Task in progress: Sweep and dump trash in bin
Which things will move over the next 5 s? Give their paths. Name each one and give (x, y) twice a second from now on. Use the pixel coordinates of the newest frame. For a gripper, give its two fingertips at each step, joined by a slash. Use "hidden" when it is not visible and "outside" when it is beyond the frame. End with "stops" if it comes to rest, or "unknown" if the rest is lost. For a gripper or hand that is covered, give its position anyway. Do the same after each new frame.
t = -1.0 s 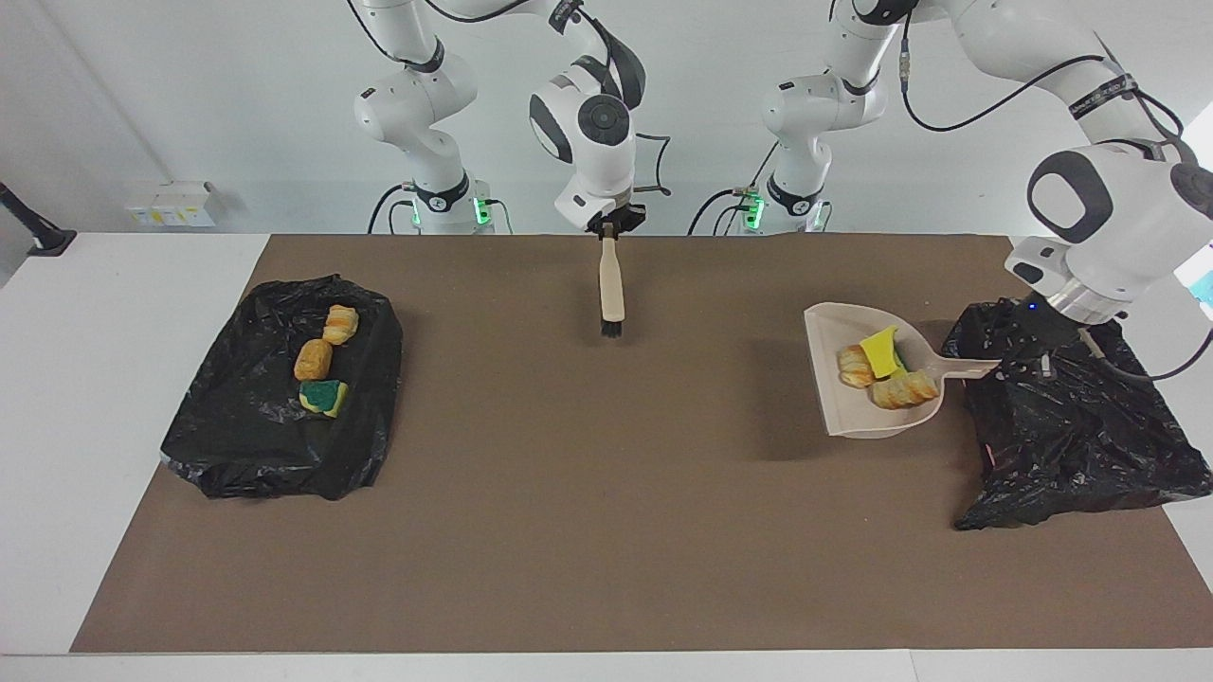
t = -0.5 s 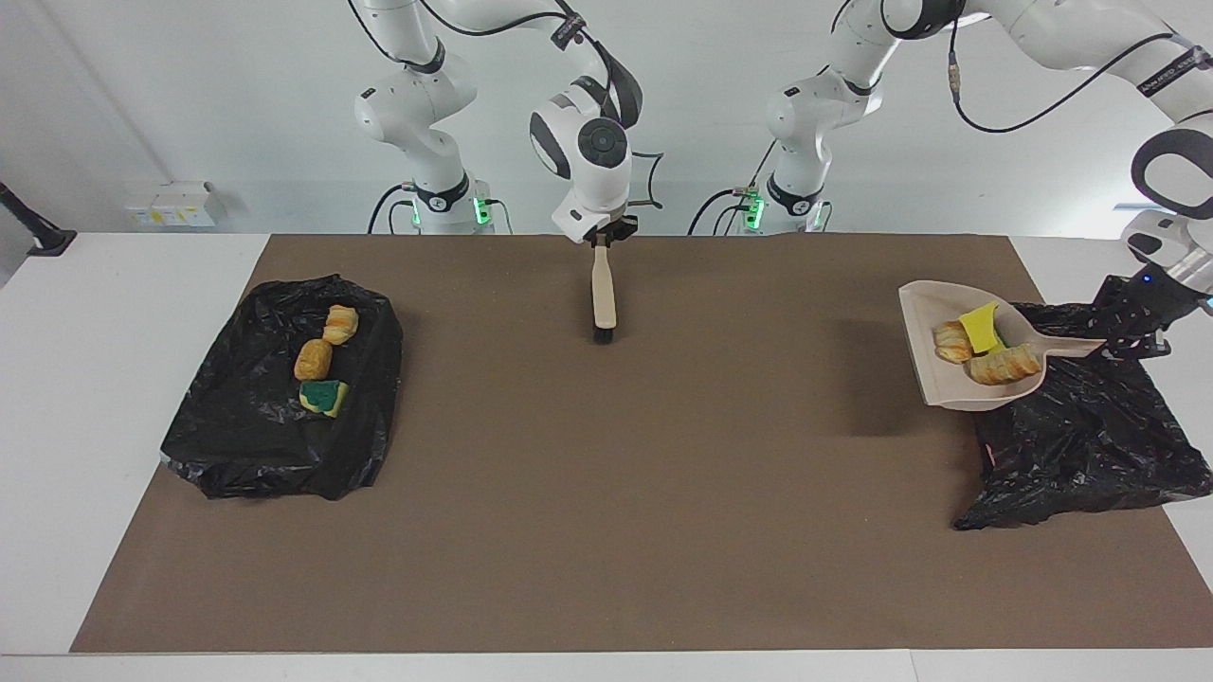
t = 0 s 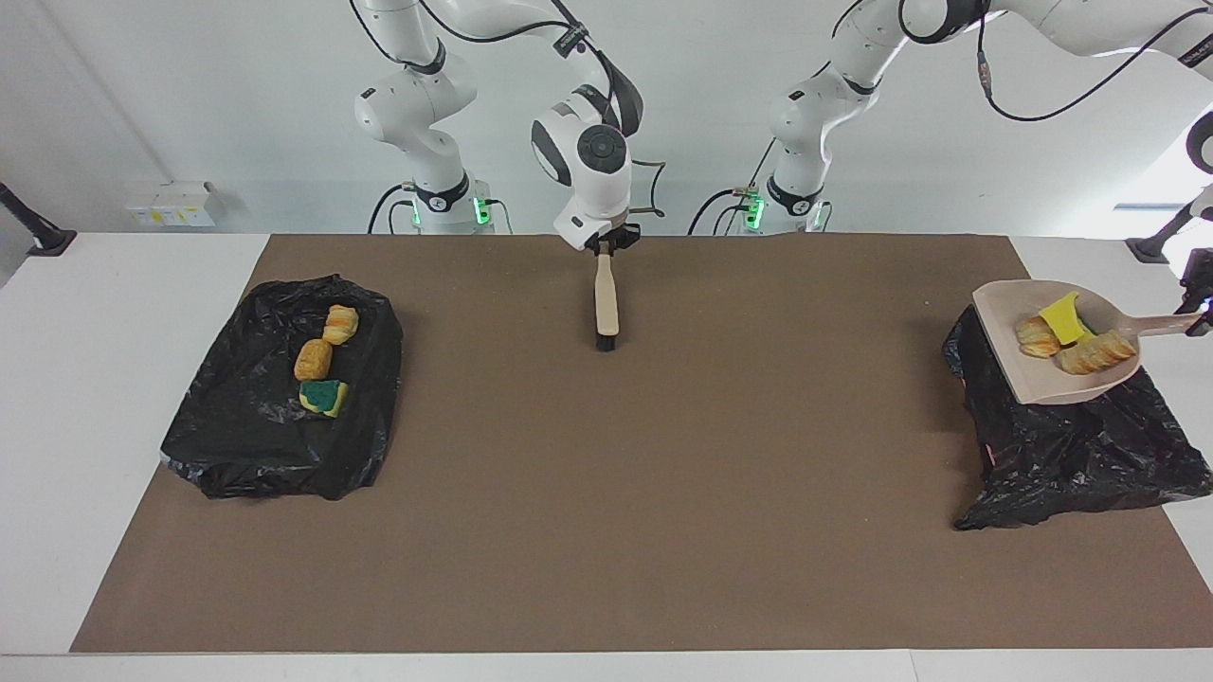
beige dustpan: (1059, 341) (1131, 364) (1162, 366) (1170, 356) (1152, 351) (1035, 362) (927, 379) (812, 382) (698, 385) (629, 391) (609, 400)
long golden pastry: (1097, 352) (1165, 371) (1151, 378) (1076, 428) (1057, 426) stops
small golden pastry: (1039, 337) (1098, 364) (1092, 372) (1029, 368) (1020, 368) hidden (1020, 368) stops
yellow sponge piece: (1063, 318) (1115, 340) (1093, 345) (1014, 340) (1006, 337) hidden (1006, 337) stops
yellow and green sponge piece: (1078, 333) (1141, 342) (1129, 346) (1064, 343) (1072, 353) stops
robot's left gripper: (1187, 316)/(1198, 331) outside outside outside outside (1176, 309)/(1187, 326) (1048, 315)/(1061, 331) (906, 311)/(920, 325) (767, 302)/(781, 312) (664, 301)/(681, 306) (620, 311)/(637, 314)
robot's right gripper: (598, 254)/(611, 254) (597, 258)/(630, 255) (589, 265)/(638, 254) (500, 263)/(555, 253) (393, 265)/(447, 260) (337, 252)/(401, 256) (273, 242)/(340, 250) stops

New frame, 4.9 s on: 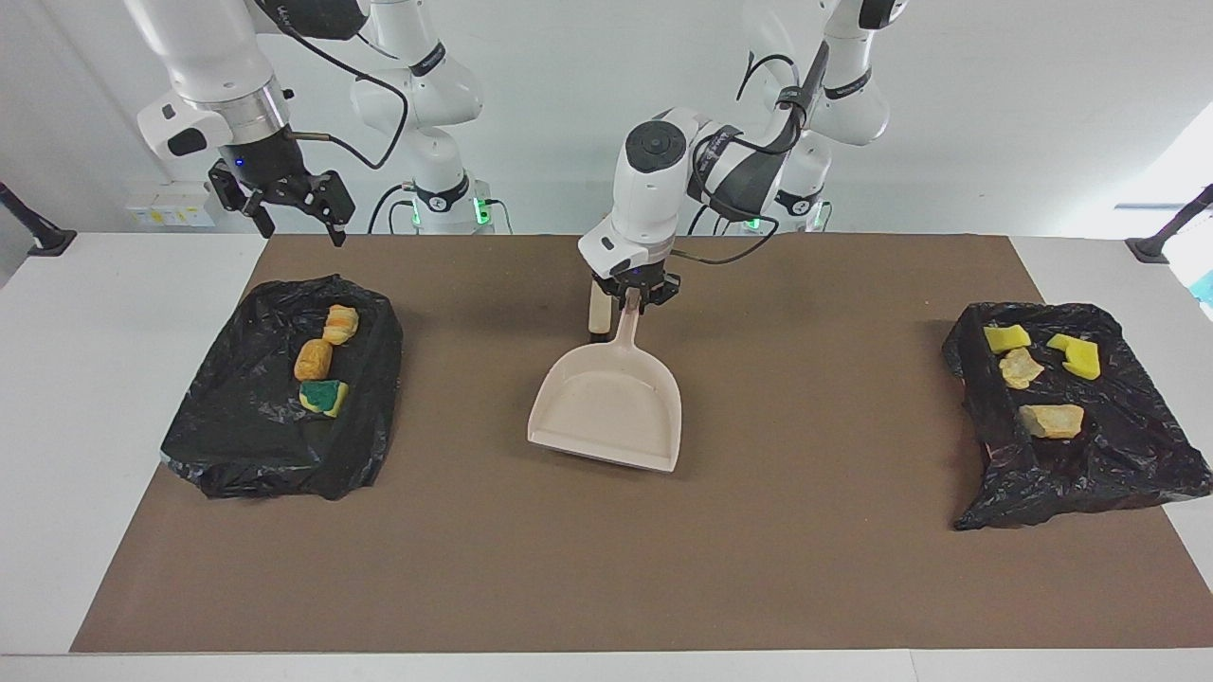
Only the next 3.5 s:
robot's left gripper: (622, 309)/(639, 312) (616, 323)/(633, 326) (608, 336)/(636, 339) (659, 356)/(712, 355) (758, 372)/(814, 377) (865, 339)/(925, 346) (942, 314)/(1004, 314) (946, 275)/(1009, 274)

